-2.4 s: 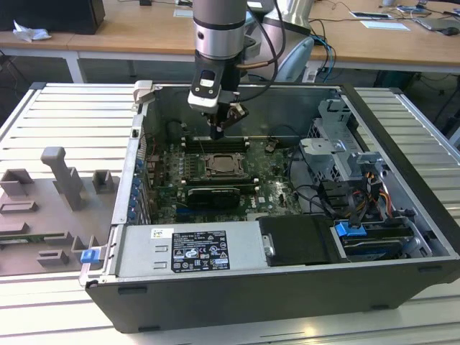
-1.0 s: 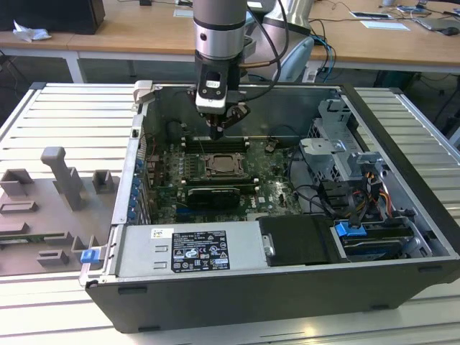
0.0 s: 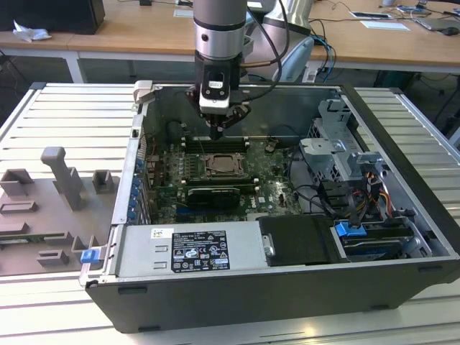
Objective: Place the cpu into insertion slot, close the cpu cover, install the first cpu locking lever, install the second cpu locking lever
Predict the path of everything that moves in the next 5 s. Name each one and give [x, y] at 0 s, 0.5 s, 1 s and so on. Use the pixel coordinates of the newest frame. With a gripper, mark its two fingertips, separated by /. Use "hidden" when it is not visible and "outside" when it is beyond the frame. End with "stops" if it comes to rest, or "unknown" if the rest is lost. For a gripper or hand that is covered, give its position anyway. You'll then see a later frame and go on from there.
gripper: [217, 149]/[217, 148] [217, 149]/[217, 149] [217, 149]/[217, 149] [217, 149]/[216, 149] [216, 149]/[216, 149] [216, 149]/[216, 149] [216, 149]/[215, 149] [215, 149]/[215, 149] [214, 149]/[213, 149] [203, 151]/[203, 151] [197, 153]/[197, 153]

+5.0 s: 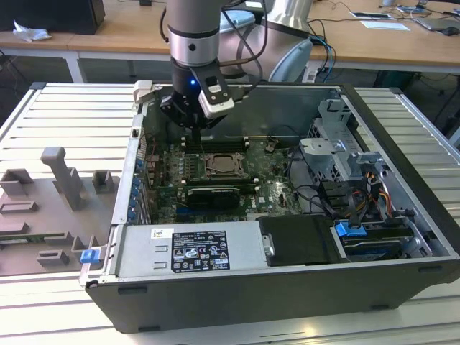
thin metal CPU locking lever: [201, 145] [201, 145] [201, 145] [201, 145] [205, 145] [217, 147] stops
gripper: [197, 153]/[197, 153] [195, 154]/[194, 154] [191, 152]/[190, 152] [191, 148]/[190, 148] [197, 148]/[196, 148] [209, 148]/[208, 148] [217, 148]/[216, 148] [217, 149]/[216, 149] [218, 150]/[218, 150] [221, 152]/[221, 152] [224, 153]/[224, 153]

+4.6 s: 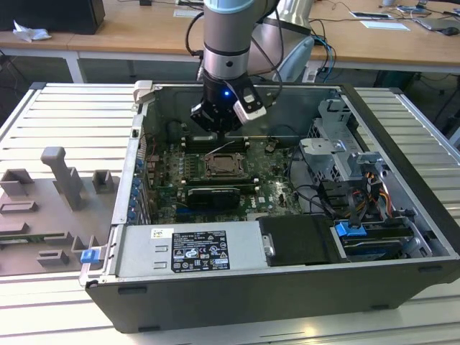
gripper: [222, 152]/[221, 152] [224, 153]/[224, 153] [228, 154]/[227, 154] [231, 158]/[231, 158] [231, 159]/[231, 159] [232, 159]/[231, 159] [232, 159]/[231, 159] [232, 160]/[231, 160] [232, 160]/[231, 160] [231, 159]/[231, 159] [232, 156]/[231, 156]

